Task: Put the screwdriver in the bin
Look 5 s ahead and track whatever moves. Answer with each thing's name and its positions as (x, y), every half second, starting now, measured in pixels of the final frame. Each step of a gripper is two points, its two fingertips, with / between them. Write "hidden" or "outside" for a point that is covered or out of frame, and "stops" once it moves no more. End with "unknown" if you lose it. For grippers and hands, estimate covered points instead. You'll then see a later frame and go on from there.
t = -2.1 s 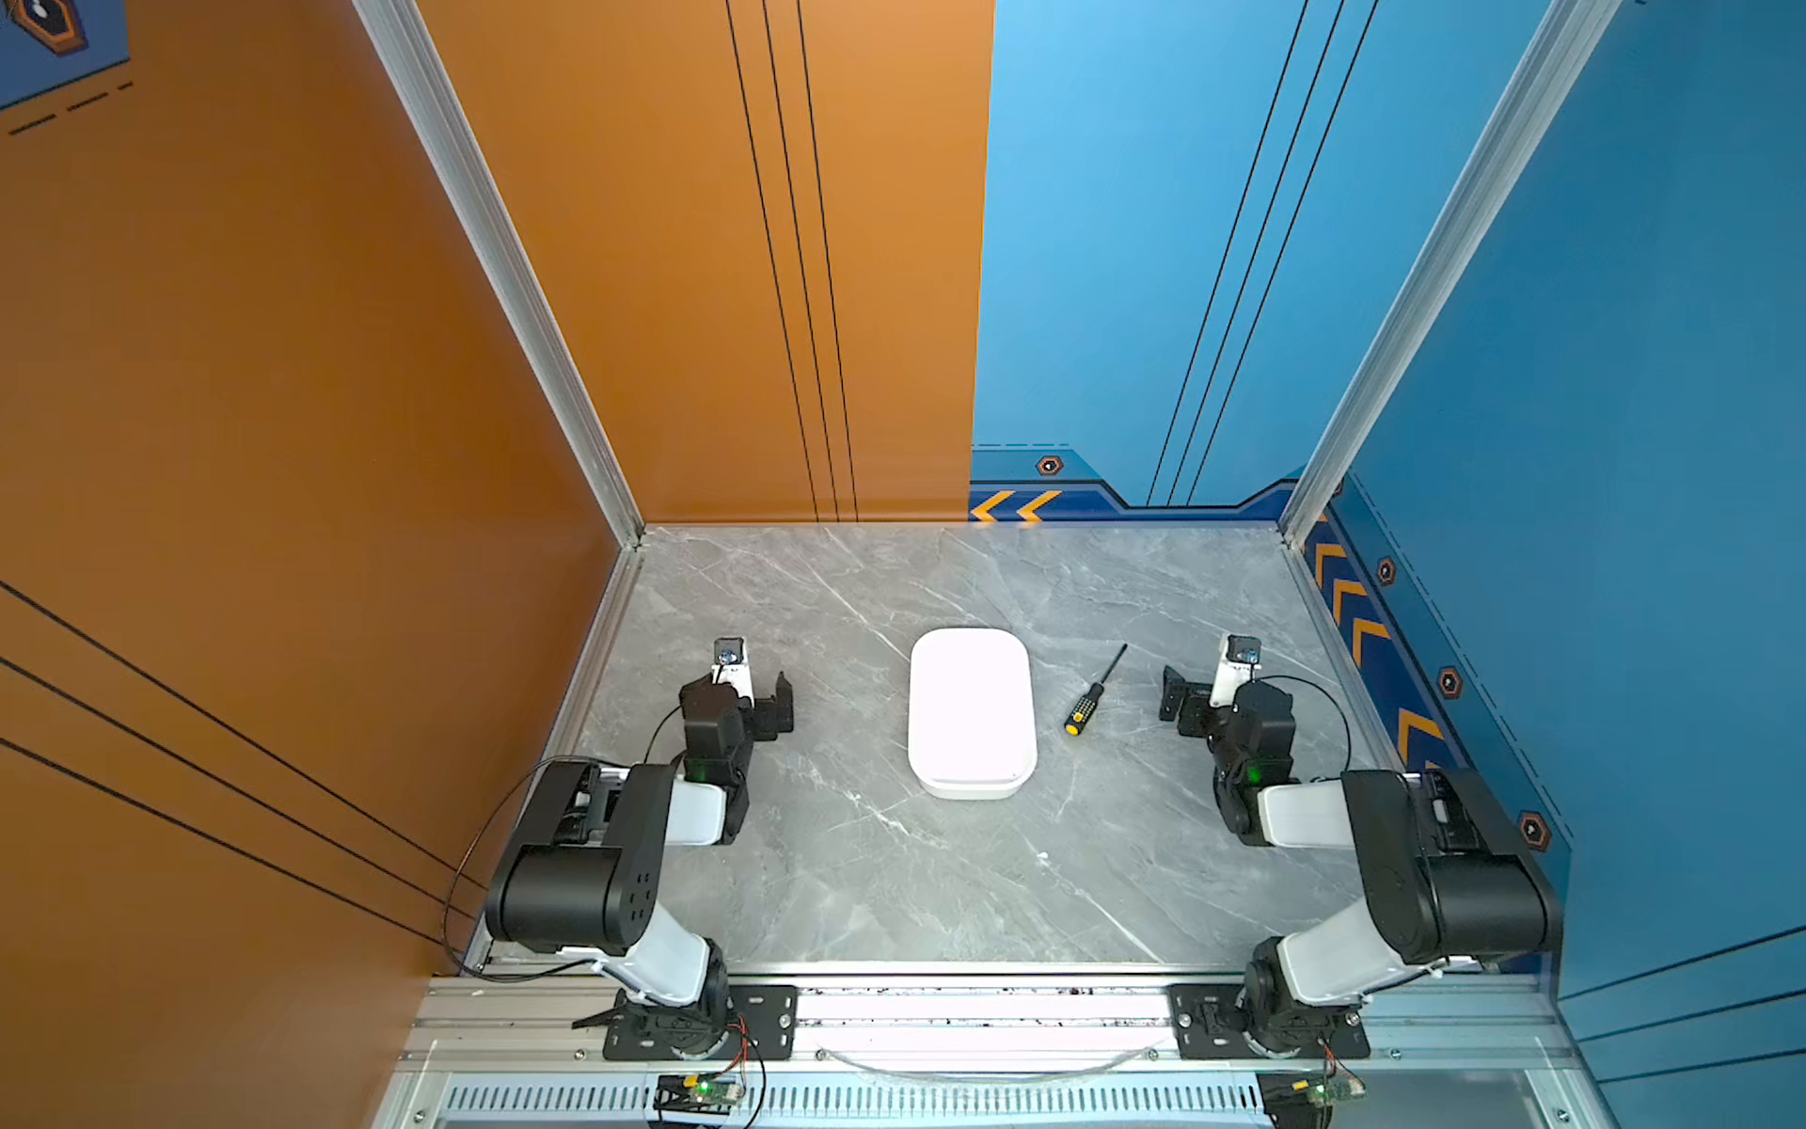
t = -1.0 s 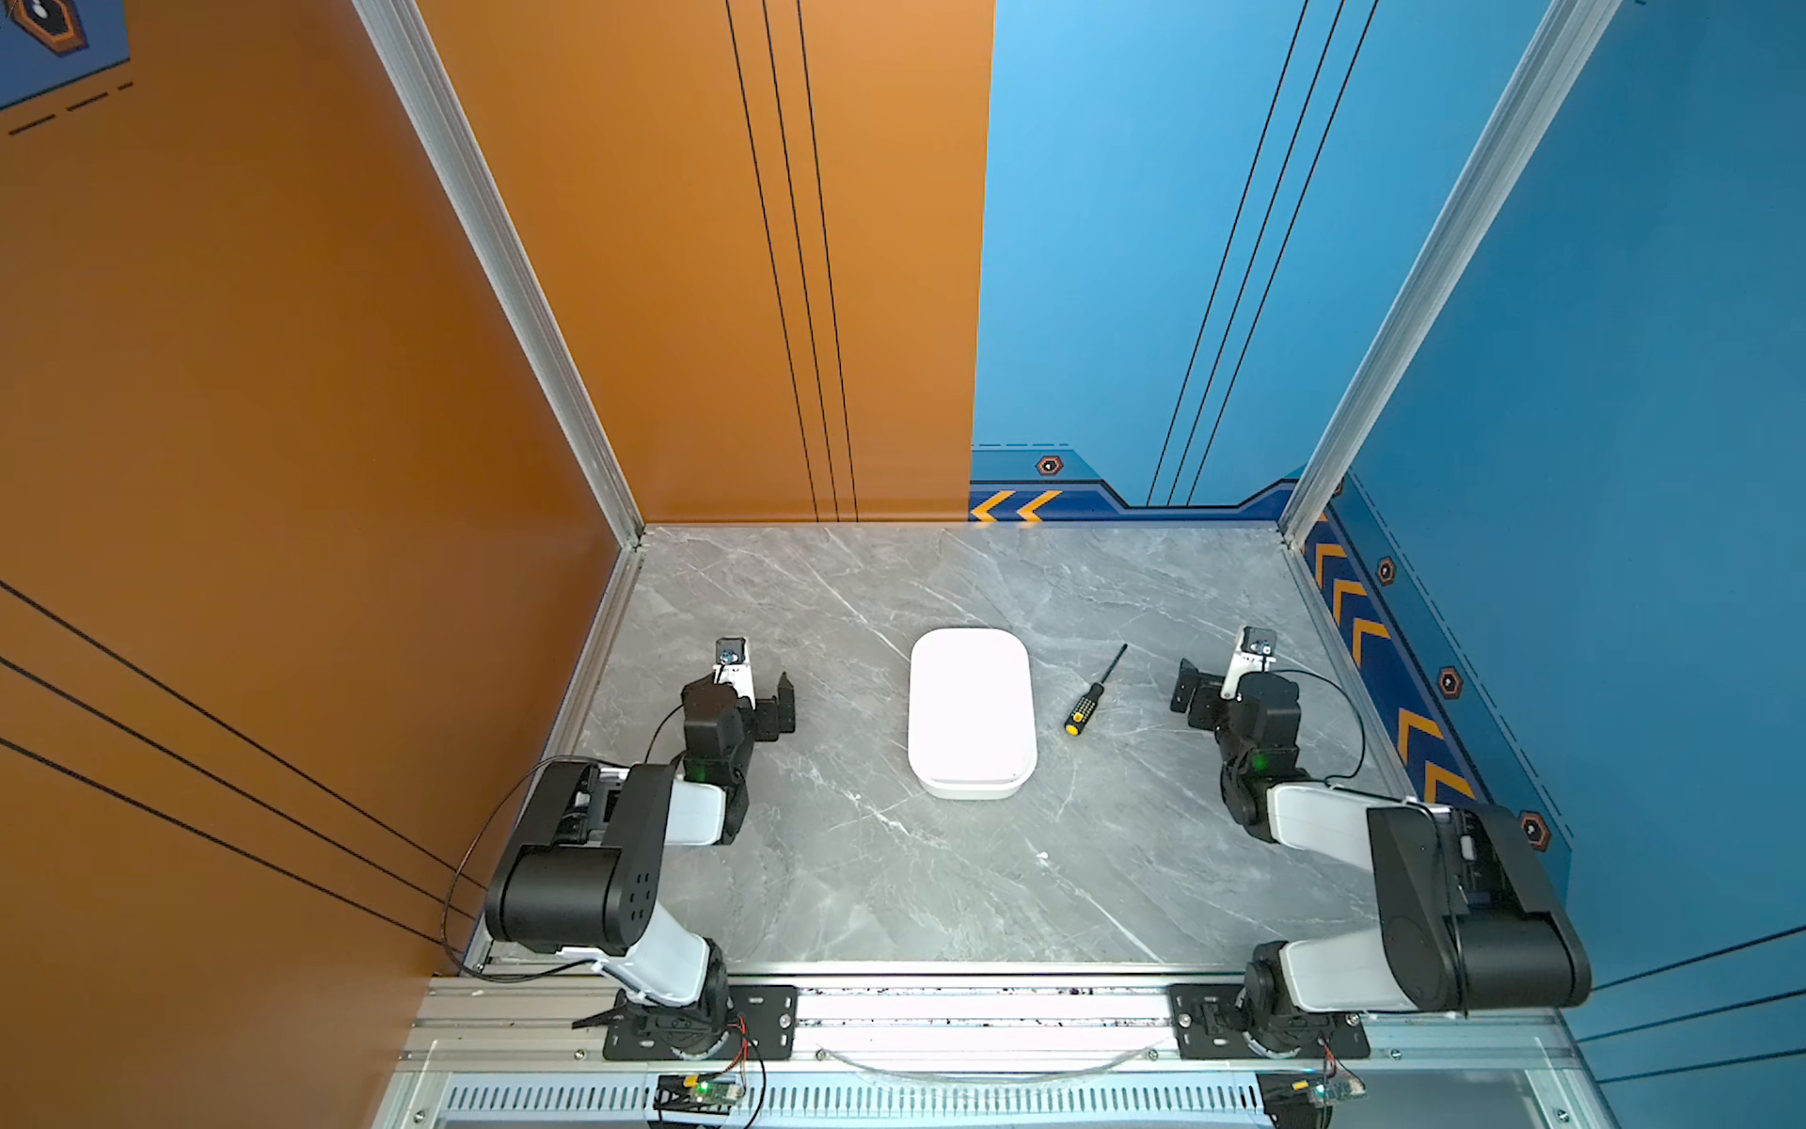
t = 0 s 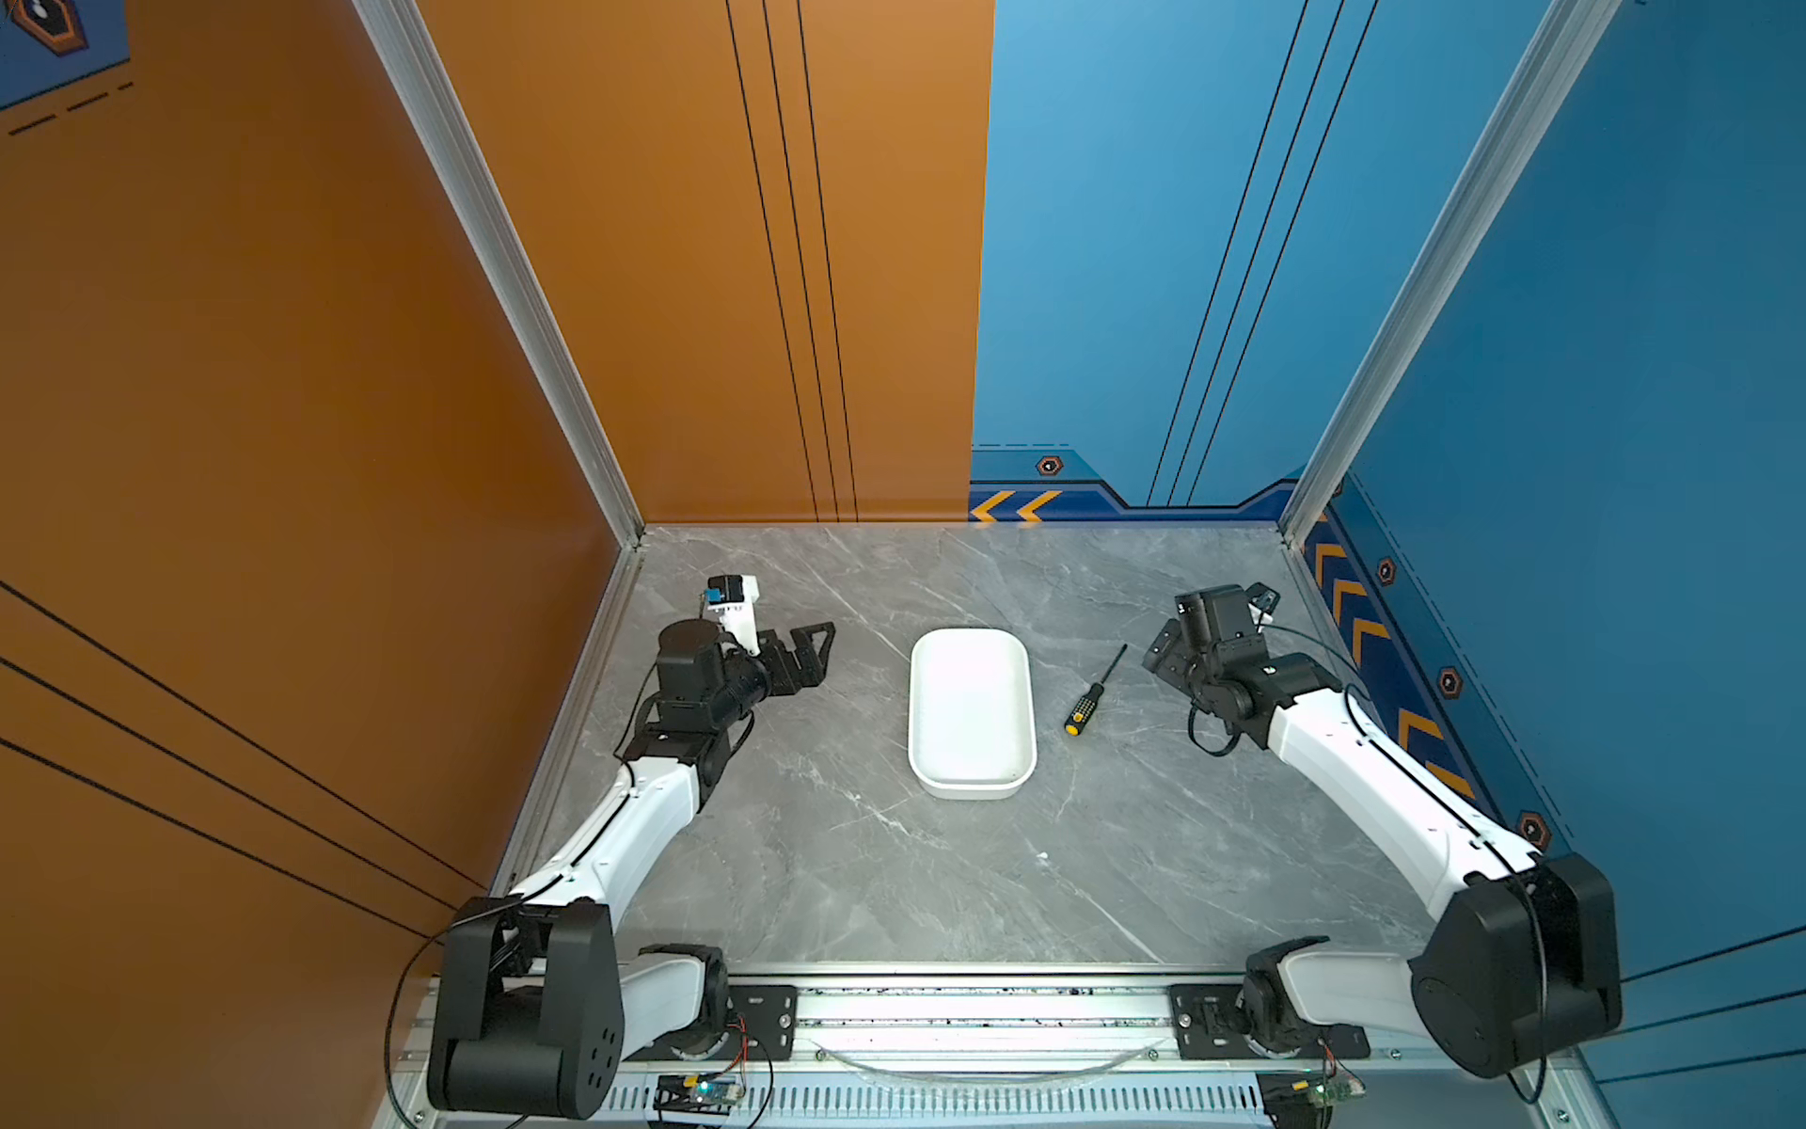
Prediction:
black and yellow screwdriver: (1092, 694) (1092, 694) (1092, 694) (1092, 694) (1092, 694) (1092, 694) (1092, 694) (1092, 694) (1090, 687) (1078, 648) (1028, 671)
left gripper: (832, 627)/(824, 666) (860, 646)/(853, 671) (880, 664)/(875, 678) (880, 675)/(875, 687) stops
right gripper: (1165, 624)/(1148, 660) (1107, 653)/(1127, 691) (1060, 677)/(1111, 718) (1049, 684)/(1109, 730) (1048, 686)/(1110, 734) (1053, 690)/(1114, 737) (1054, 695)/(1107, 737) (1063, 701)/(1099, 728) (1069, 700)/(1092, 712) (1065, 672)/(1090, 674) (1020, 698)/(1046, 697)

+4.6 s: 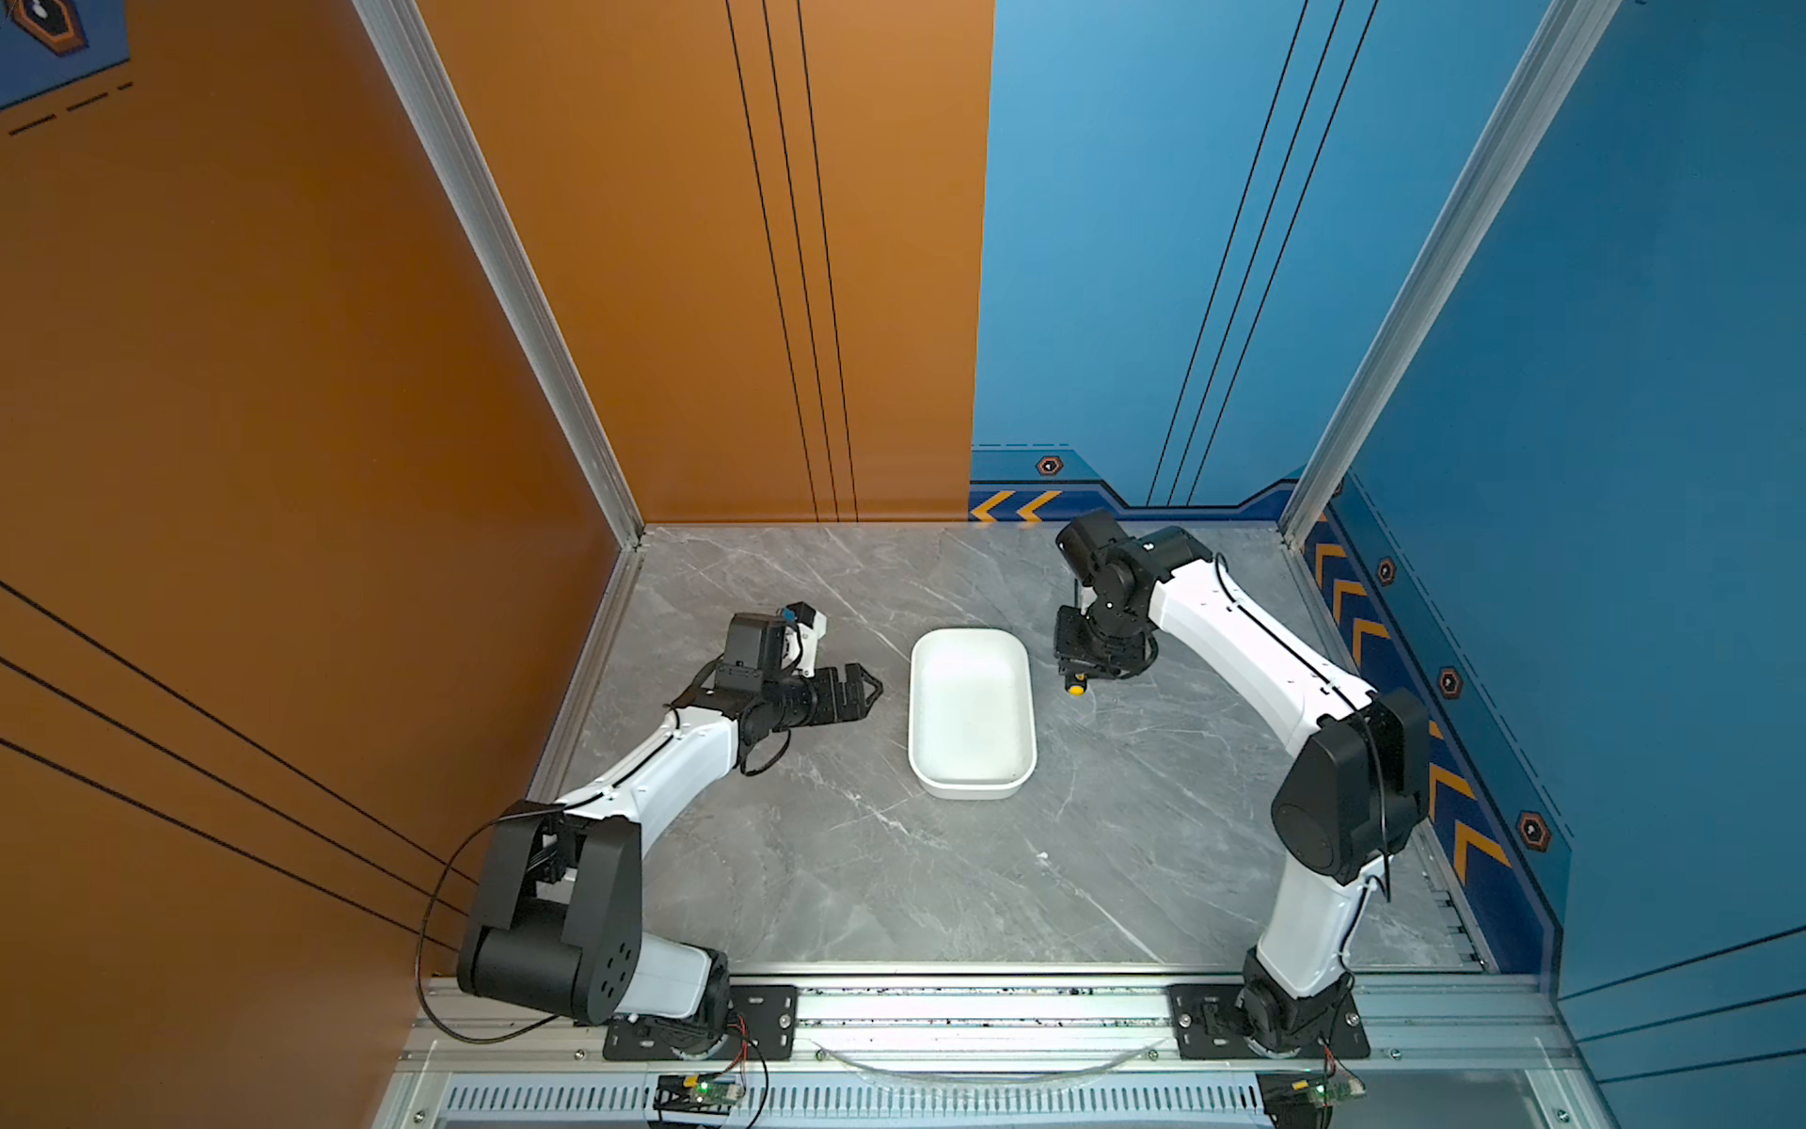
black and yellow screwdriver: (1075, 641) (1017, 679) (992, 700) (990, 710) (985, 720) stops
right gripper: (1064, 666)/(1089, 666) (1009, 706)/(1035, 704) (984, 729)/(1011, 727) (978, 739)/(1006, 739) (972, 749)/(1001, 749) (967, 756)/(995, 756) (966, 756)/(992, 756) (960, 756)/(995, 756) (965, 734)/(1004, 743) (1046, 651)/(1047, 693) (1198, 672)/(1192, 710)

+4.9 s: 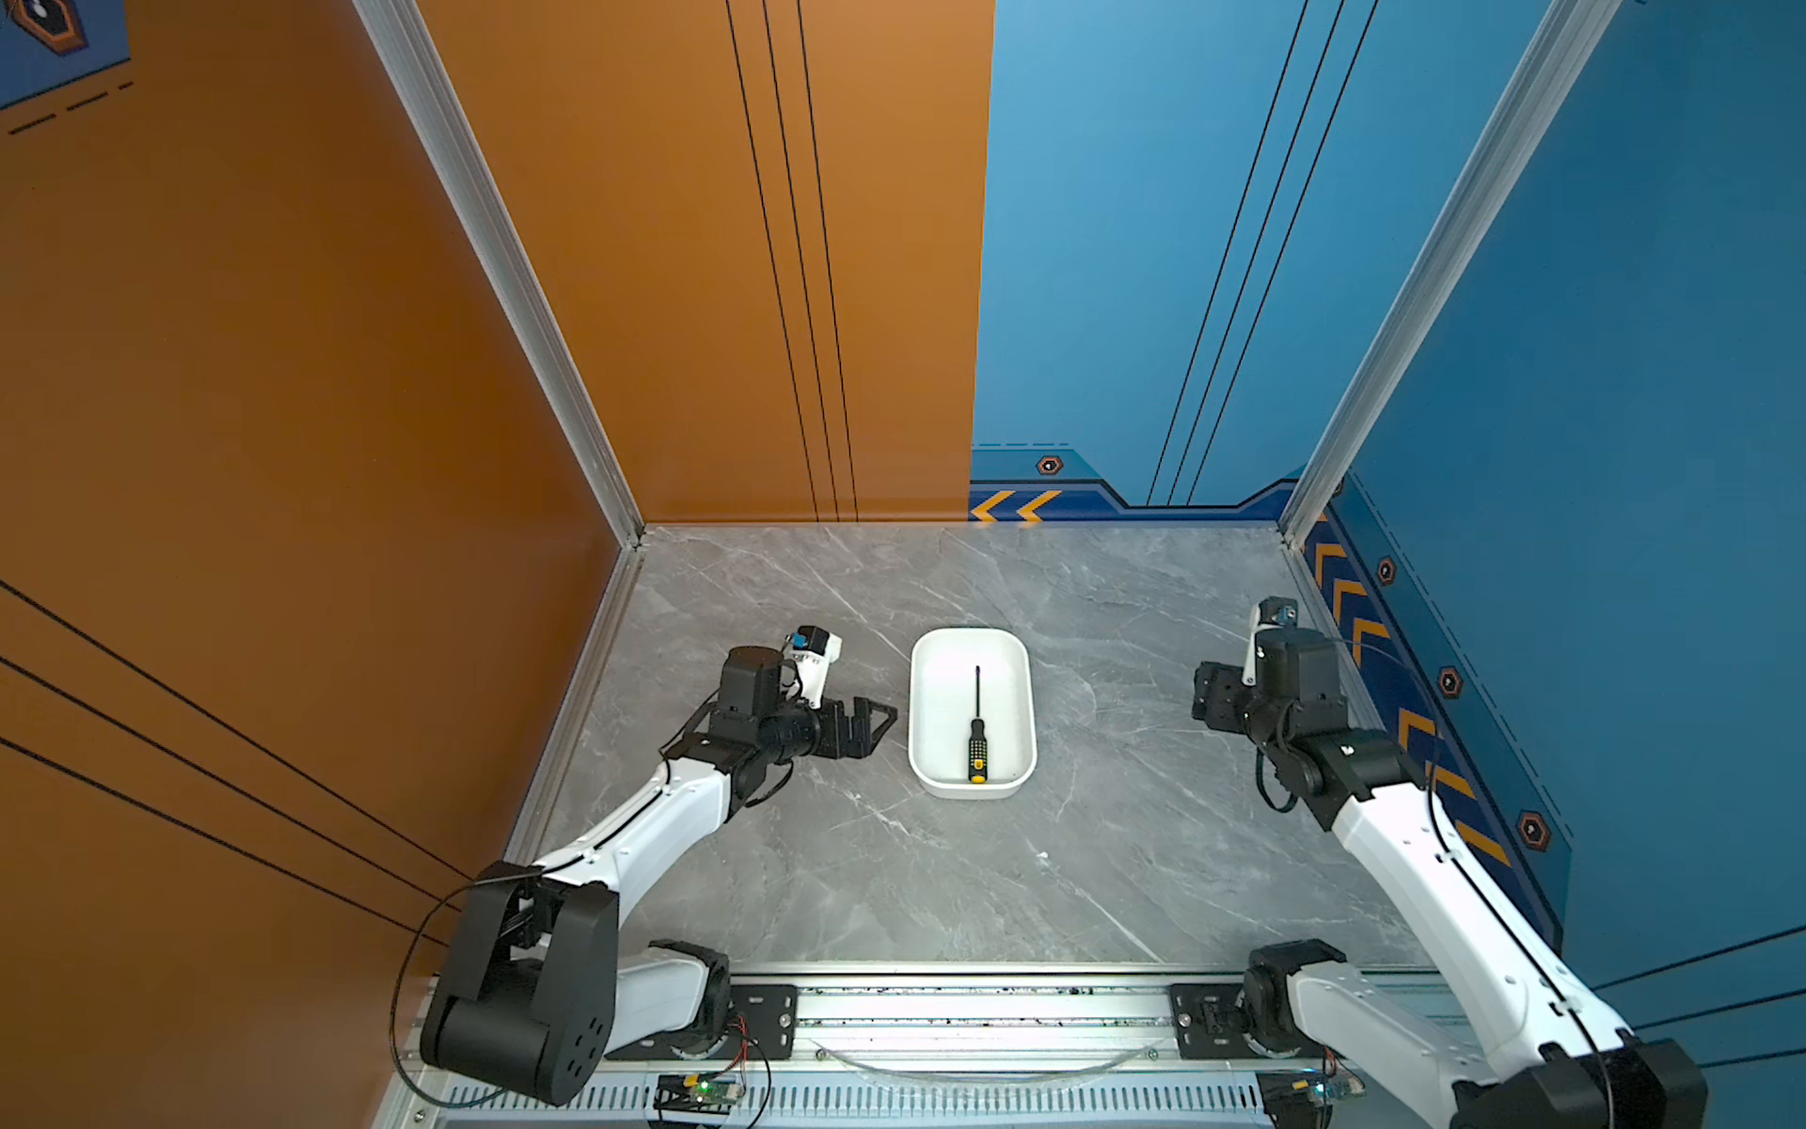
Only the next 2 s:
left gripper: (897, 708)/(886, 728) (858, 702)/(854, 723) (819, 696)/(822, 718) (786, 689)/(795, 711) (782, 675)/(788, 695)

